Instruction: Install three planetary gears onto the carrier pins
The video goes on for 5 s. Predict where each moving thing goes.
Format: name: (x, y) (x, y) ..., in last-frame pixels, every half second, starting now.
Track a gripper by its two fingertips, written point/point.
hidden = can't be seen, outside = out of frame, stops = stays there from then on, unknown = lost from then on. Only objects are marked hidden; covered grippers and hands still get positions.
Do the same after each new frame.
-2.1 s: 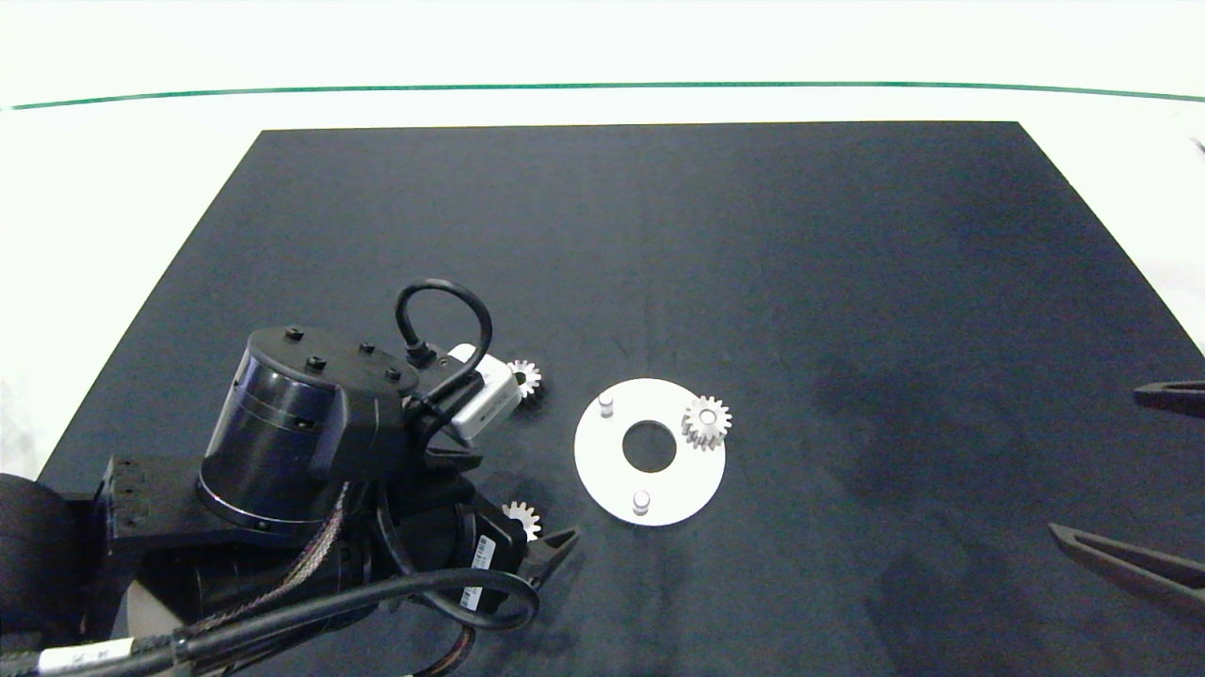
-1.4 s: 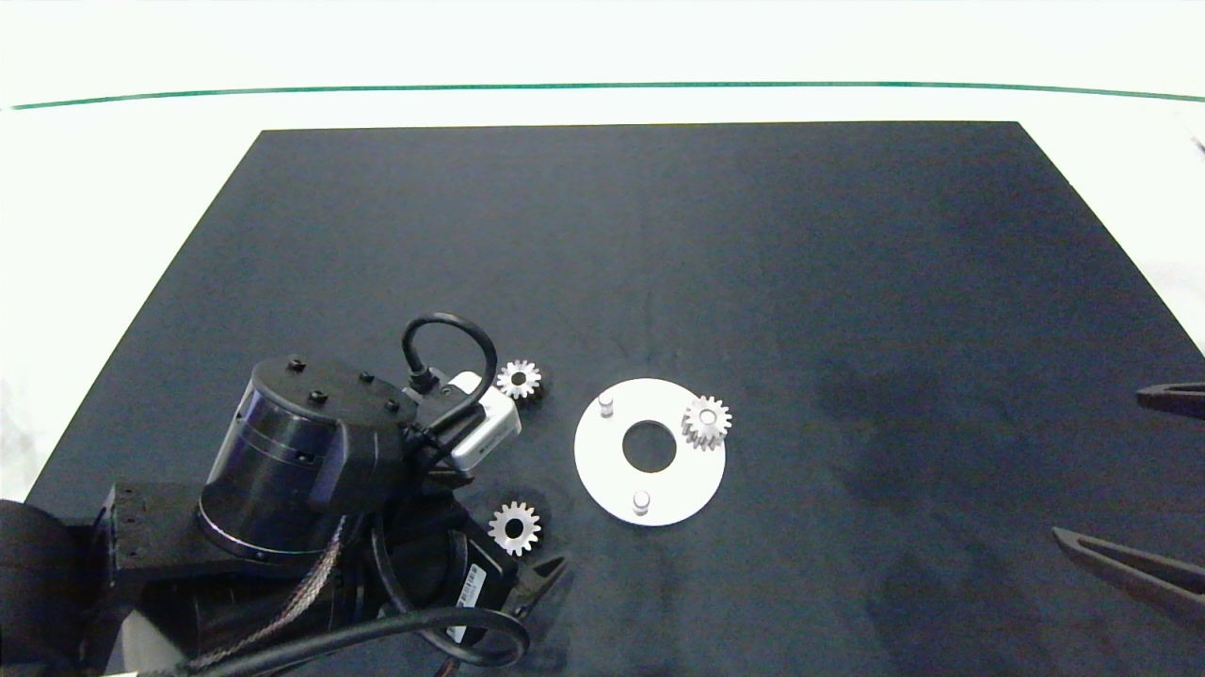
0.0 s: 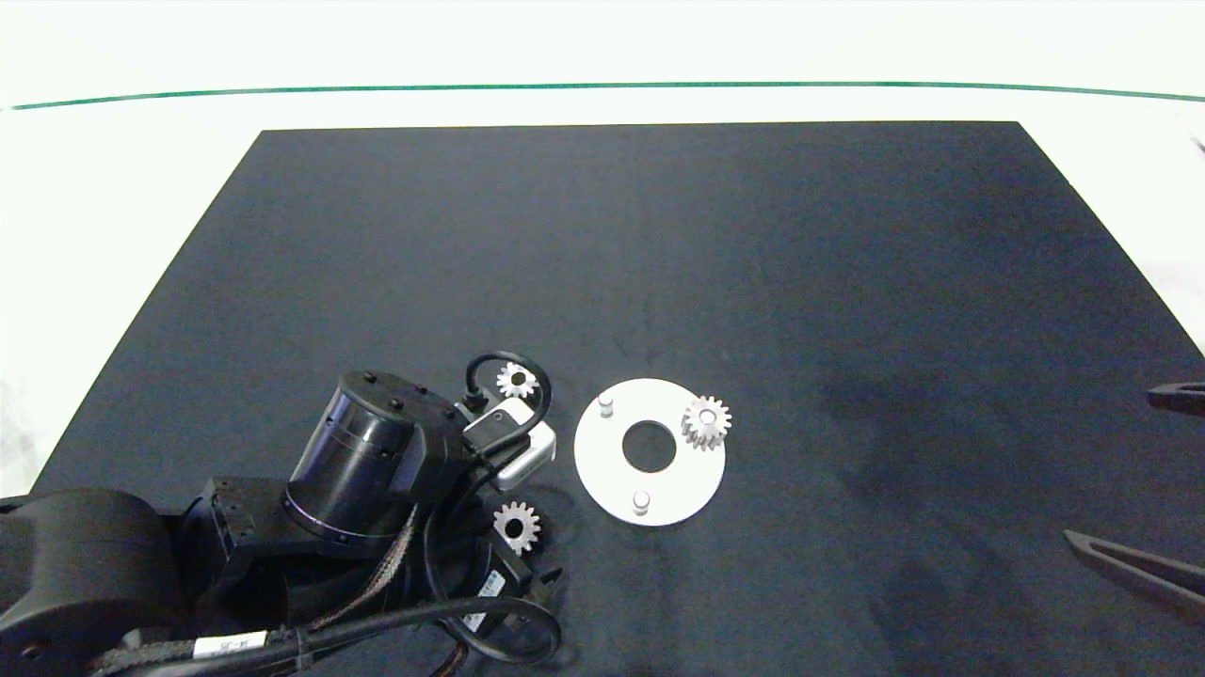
robot's left gripper: (479, 475)/(555, 562) (482, 479)/(557, 566) (484, 479)/(559, 565) (486, 479)/(561, 564) (482, 481)/(557, 567) (486, 483)/(553, 558) (492, 493)/(547, 555) (495, 503)/(538, 553) (500, 510)/(532, 546) (512, 509)/(533, 532) (517, 507)/(527, 517)

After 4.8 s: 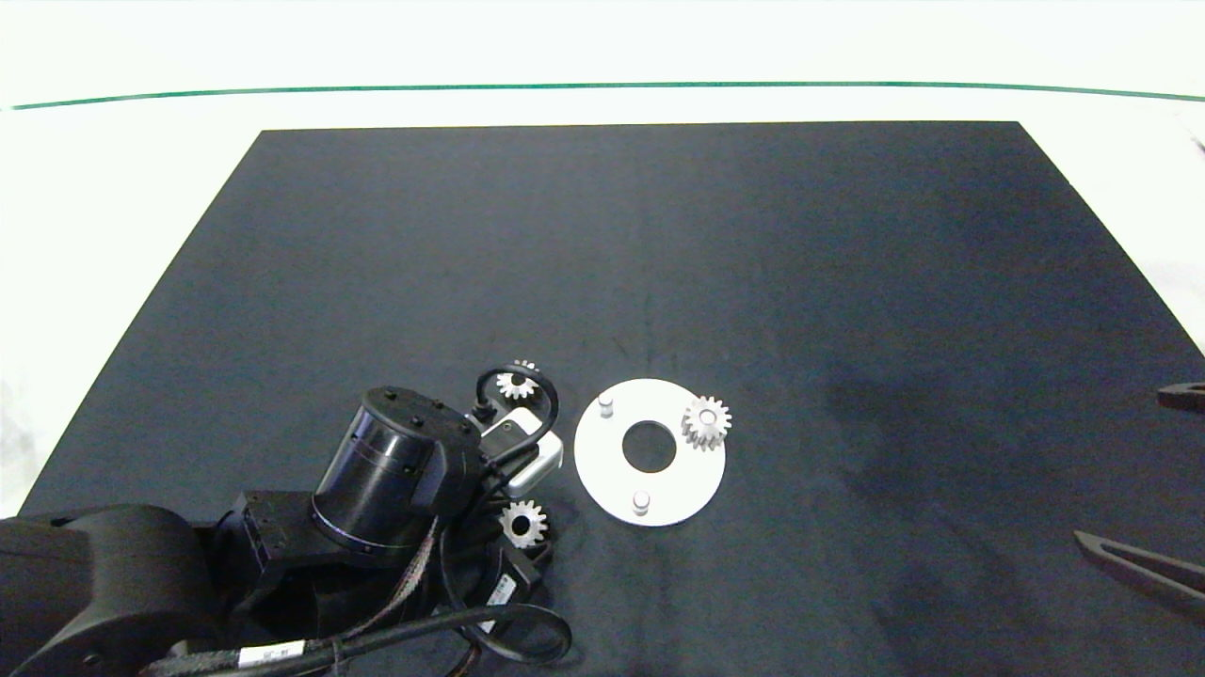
small white gear: (522, 525) (536, 504) (579, 498) (624, 494) (657, 492) (654, 494) (644, 488) (634, 486) (632, 494) (644, 487) (642, 494)
robot's left gripper: (515, 514)/(528, 529) (534, 495)/(539, 501) (593, 473)/(598, 479) (646, 483)/(651, 489) (655, 485)/(660, 491) (651, 485)/(655, 491) (638, 482)/(643, 488) (631, 477)/(635, 483) (628, 485)/(632, 491) (641, 477)/(646, 483) (640, 481)/(644, 487)
robot's right gripper: (1083, 531)/(1168, 389) (1089, 530)/(1173, 389) (1102, 529)/(1186, 384) (1113, 529)/(1198, 381) (1114, 529)/(1199, 382) (1116, 531)/(1200, 381) (1119, 531)/(1203, 380) (1123, 532)/outside stops

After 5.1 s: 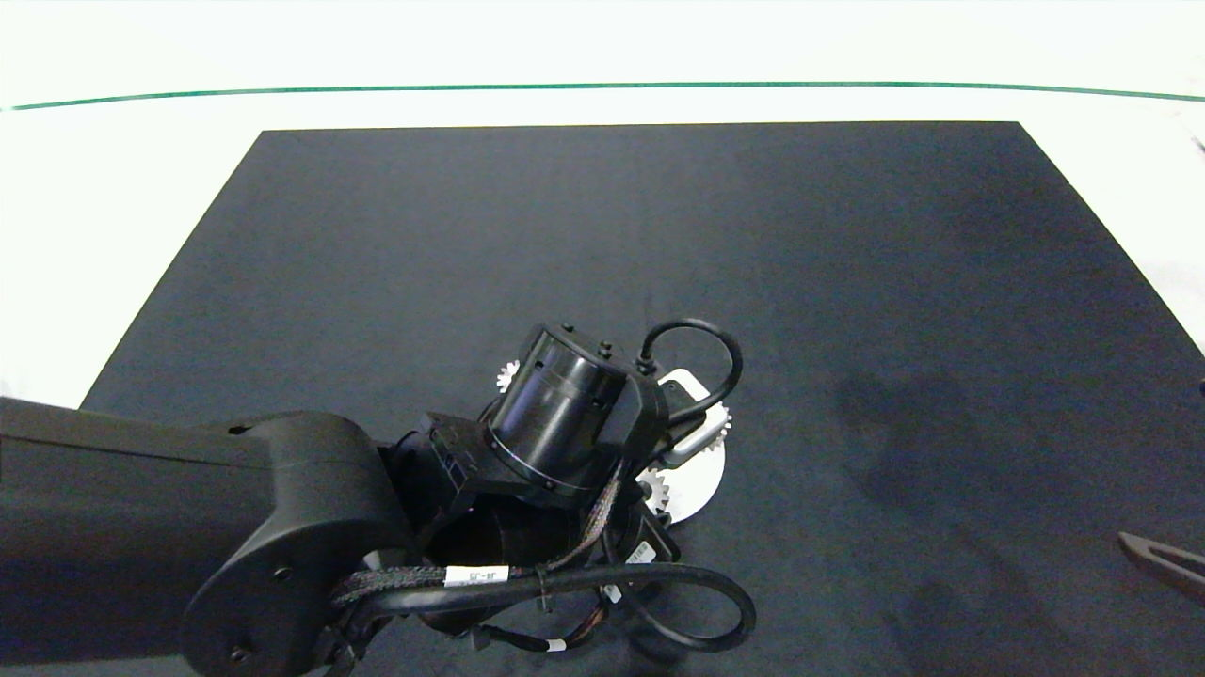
robot's left gripper: (638, 483)/(642, 489) (639, 484)/(643, 490) (636, 486)/(640, 492) (604, 444)/(678, 542) (601, 436)/(676, 533) (569, 408)/(656, 499) (482, 358)/(578, 414) (475, 342)/(571, 390) (489, 343)/(578, 386) (475, 346)/(562, 386) (475, 349)/(561, 390)

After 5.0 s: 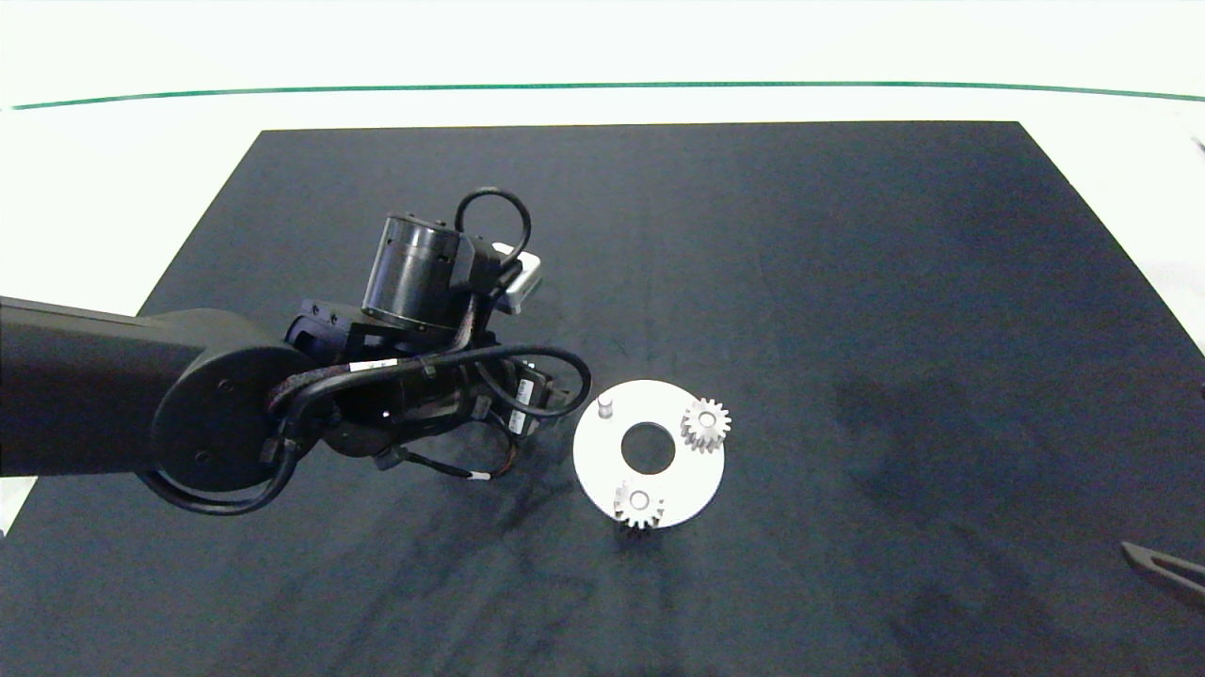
small white gear: hidden hidden hidden (520, 382) (521, 382) (522, 382) (524, 382) (526, 383) (534, 382) (559, 377) (585, 372)
robot's left gripper: (475, 349)/(561, 390) (475, 349)/(561, 390) (478, 350)/(563, 393) (482, 353)/(566, 396) (489, 353)/(561, 391) (494, 364)/(551, 396) (500, 364)/(546, 390) (508, 369)/(541, 387) (517, 376)/(537, 386) (526, 357)/(536, 362) (571, 373)/(581, 380)

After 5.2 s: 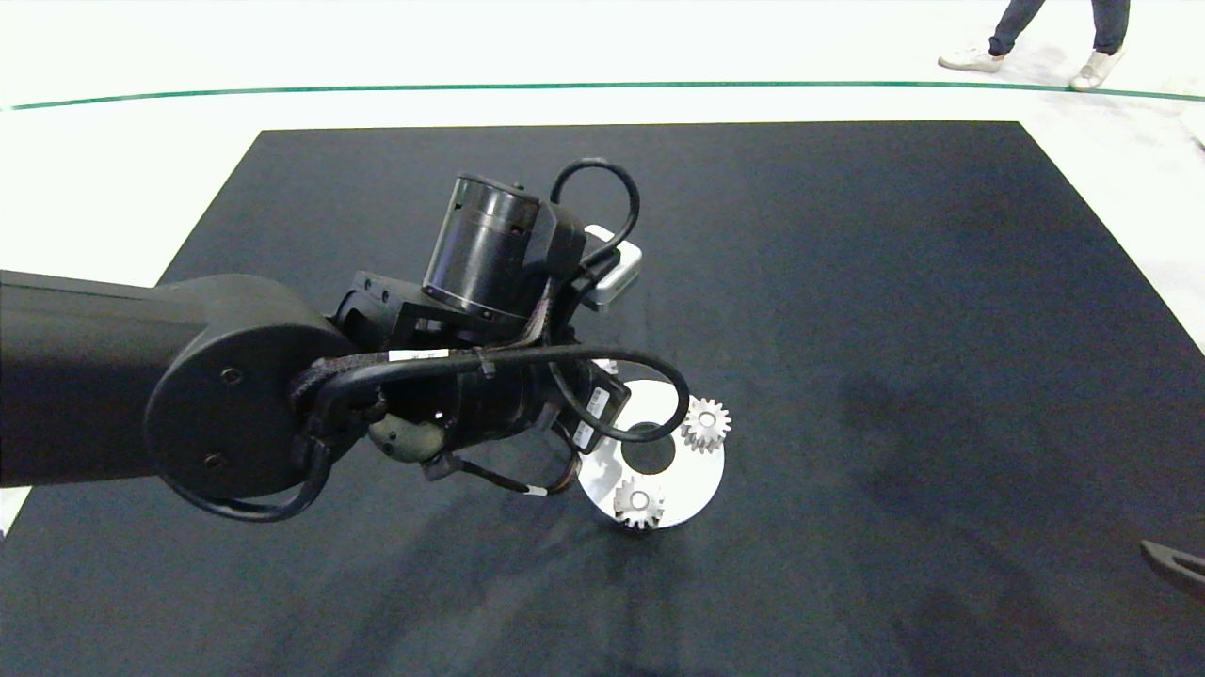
small white gear: (595, 370) (608, 380) (606, 382) (600, 381) (598, 383) (596, 386) (599, 387) (604, 389) (604, 392) (604, 398) (604, 403)
robot's left gripper: (587, 362)/(597, 370) (604, 371)/(614, 378) (596, 375)/(605, 383) (589, 374)/(598, 381) (582, 379)/(591, 386) (584, 380)/(594, 387) (594, 375)/(604, 382) (597, 379)/(607, 387) (596, 383)/(605, 390) (562, 355)/(643, 420) (531, 337)/(616, 401)

